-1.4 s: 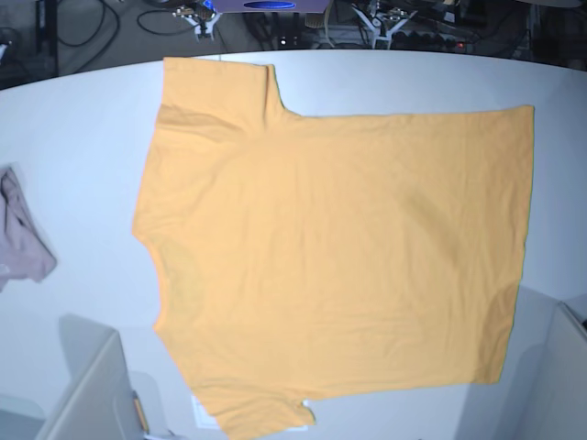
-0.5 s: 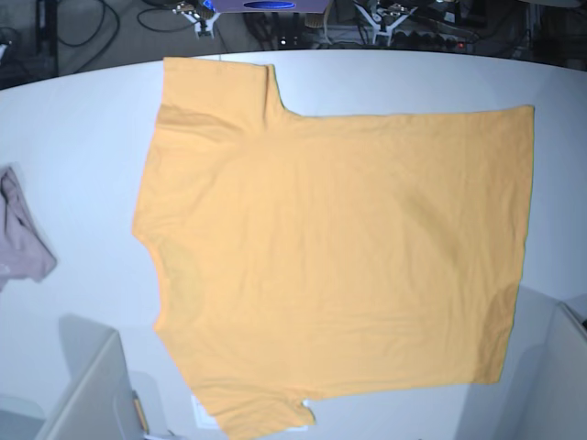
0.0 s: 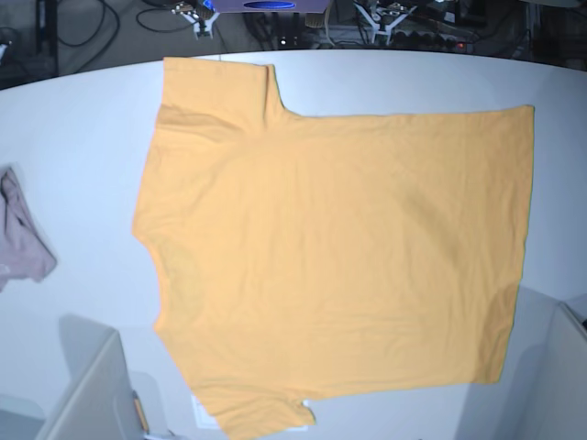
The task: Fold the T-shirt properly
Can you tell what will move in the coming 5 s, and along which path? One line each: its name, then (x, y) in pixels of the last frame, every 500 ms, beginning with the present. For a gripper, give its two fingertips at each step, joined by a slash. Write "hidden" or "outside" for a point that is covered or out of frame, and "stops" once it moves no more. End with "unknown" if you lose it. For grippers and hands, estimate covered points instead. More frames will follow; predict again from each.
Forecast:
robot's left gripper: outside outside outside outside (455, 33)/(455, 33) (495, 63)/(487, 63) (543, 77)/(514, 88) (584, 78)/(560, 93) (566, 75)/(543, 92) (544, 89)/(526, 108) (528, 113)/(511, 132)
robot's right gripper: outside outside outside (144, 3)/(144, 3) (114, 90)/(114, 90) (161, 119)/(141, 109) (163, 118)/(144, 108) (180, 107)/(165, 102) (189, 102)/(188, 102) stops

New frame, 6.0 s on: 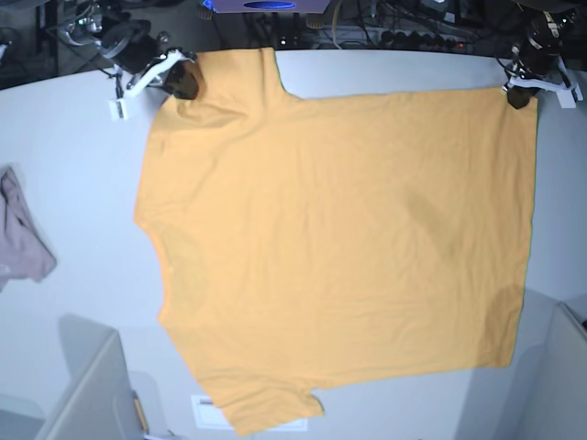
yellow T-shirt: (334, 233) (336, 243) (338, 260) (343, 274) (345, 278) stops
robot's left gripper: (515, 105)/(514, 106) (526, 125)/(525, 125) (532, 157)/(531, 157) (543, 183)/(543, 184) (530, 192)/(530, 192) (528, 207)/(527, 207) (533, 214)/(533, 215) (516, 211)/(516, 212) (535, 223)/(522, 236) outside/(575, 203) (573, 134)/(559, 151)
robot's right gripper: (189, 100)/(188, 100) (194, 136)/(194, 136) (183, 187)/(183, 187) (182, 219)/(182, 219) (187, 246)/(187, 245) (192, 262)/(192, 261) (203, 265)/(202, 265) (210, 267)/(209, 267) (195, 274)/(183, 263) (161, 246)/(149, 233) (162, 191)/(151, 169)

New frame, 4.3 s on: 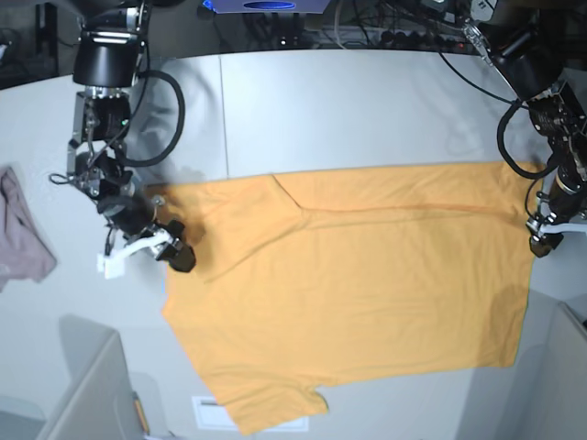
yellow T-shirt: (345, 281) (345, 281) (345, 281) (345, 280) (345, 279) (346, 263) (349, 225) (351, 195) stops
robot's left gripper: (554, 233)/(538, 252) outside/(573, 152) (552, 152)/(537, 169) (543, 180)/(529, 198) (535, 183)/(533, 185) (542, 169)/(541, 170) (547, 120)/(546, 121) (548, 99)/(547, 100) (548, 95)/(546, 95) (567, 90)/(547, 102) outside
robot's right gripper: (185, 271)/(172, 262) (156, 200)/(145, 181) (163, 195)/(152, 173) (164, 212)/(154, 190) (161, 208)/(156, 197) (162, 181)/(162, 180) (157, 138)/(156, 137) (159, 98)/(158, 97) (159, 94)/(159, 93) (161, 106)/(150, 90) (96, 175)/(89, 161)

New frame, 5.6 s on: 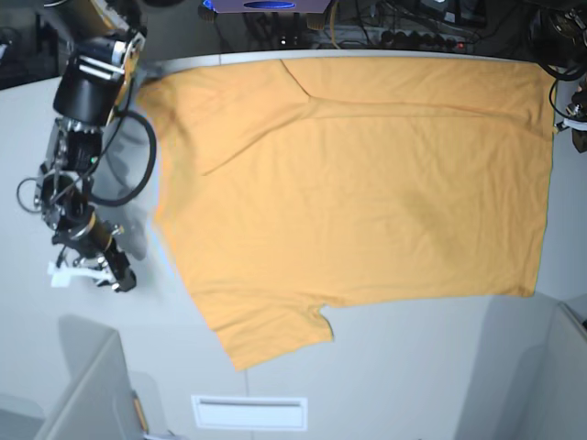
yellow T-shirt: (351, 191) (351, 191) (351, 191) (351, 191) (351, 191) (351, 191) (350, 189) (349, 184) (347, 179) stops
mauve cloth: hidden hidden hidden (5, 310) (4, 301) (3, 307) (6, 324) (7, 327) stops
robot's left gripper: (577, 149)/(577, 149) (584, 138)/(584, 138) (584, 139)/(584, 139) (571, 151)/(570, 151) (576, 232)/(541, 244) (543, 247)/(510, 258) (528, 249)/(527, 249) (545, 207)/(544, 208) (569, 209)/(544, 207) (571, 244)/(546, 250) (559, 248)/(536, 258)
robot's right gripper: (123, 288)/(118, 274) (172, 310)/(157, 292) (208, 312)/(189, 299) (195, 302)/(194, 302) stops

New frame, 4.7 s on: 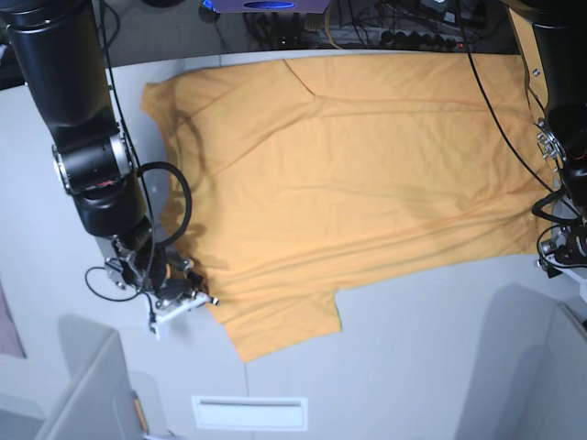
yellow T-shirt: (347, 179) (347, 179) (347, 181) (348, 182) (351, 192) (351, 192) (352, 182) (353, 173) (353, 163) (353, 153) (353, 145)
robot's left gripper: (567, 255)/(544, 264) (560, 236)/(538, 247) (551, 241)/(528, 252) (535, 251)/(534, 252) (544, 297)/(543, 297) (542, 280)/(541, 281) (548, 271)/(547, 272) (553, 260)/(553, 260) (562, 238)/(561, 238) (568, 226)/(567, 226) (563, 215)/(562, 216)
robot's right gripper: (198, 300)/(197, 300) (198, 299)/(197, 299) (197, 299)/(197, 298) (197, 298)/(196, 297) (195, 309)/(194, 309) (196, 300)/(195, 300) (200, 293)/(199, 293) (179, 281)/(178, 280) (168, 272)/(168, 272) (170, 246)/(169, 245) (163, 221)/(162, 221)

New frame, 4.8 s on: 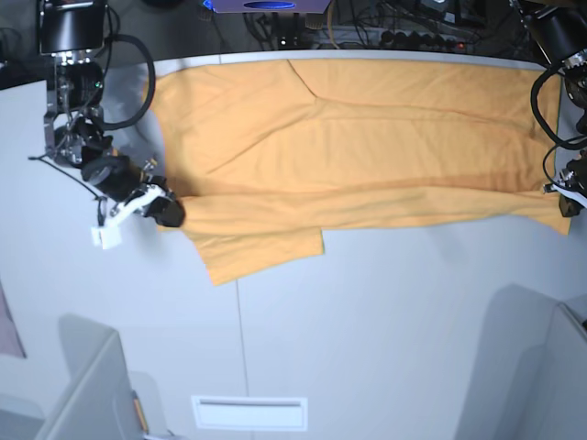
yellow T-shirt: (353, 148) (352, 140) (352, 137) (351, 135) stops
robot's left gripper: (562, 214)/(561, 214) (564, 214)/(563, 214) (558, 190)/(557, 190) (564, 167)/(563, 167) (562, 156)/(558, 156) outside/(569, 159) outside/(575, 158) outside/(575, 159) outside/(575, 158) outside/(573, 148) outside/(558, 149)
robot's right gripper: (173, 230)/(172, 230) (160, 206)/(160, 205) (164, 176)/(163, 176) (162, 169)/(161, 169) (167, 158)/(160, 155) (165, 188)/(152, 184) (177, 187)/(160, 181) (193, 184)/(181, 181) (196, 186)/(195, 186) (187, 156)/(187, 156) (190, 137)/(190, 137)

